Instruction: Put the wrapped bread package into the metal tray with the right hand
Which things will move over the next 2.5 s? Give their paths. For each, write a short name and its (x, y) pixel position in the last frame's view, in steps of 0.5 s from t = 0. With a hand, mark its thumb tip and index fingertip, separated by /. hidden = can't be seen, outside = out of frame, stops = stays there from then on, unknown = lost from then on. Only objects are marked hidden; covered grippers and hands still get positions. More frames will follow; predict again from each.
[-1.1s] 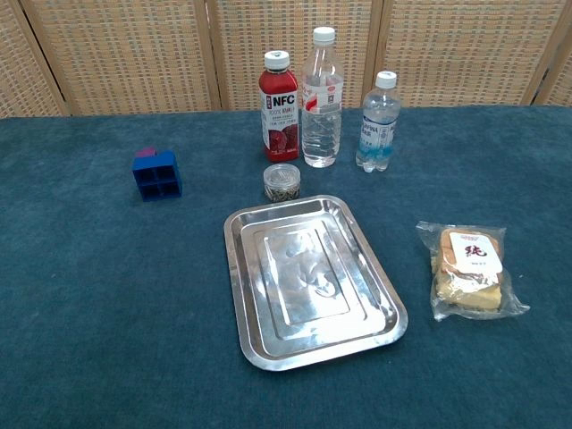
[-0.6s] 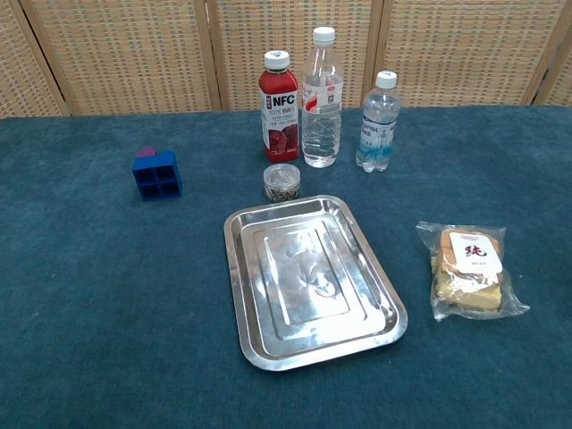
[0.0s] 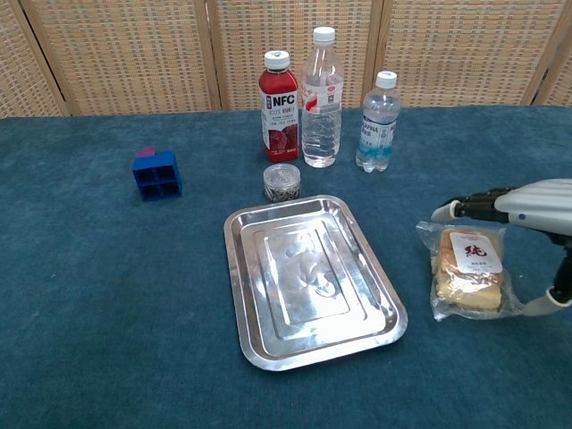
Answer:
wrapped bread package: (470, 271) (456, 256) (333, 192) (290, 267) stops
right robot hand: (526, 310)/(434, 217) (467, 282)/(422, 235) (349, 216)/(302, 173) (310, 276)/(223, 220) (394, 172)/(301, 83) outside

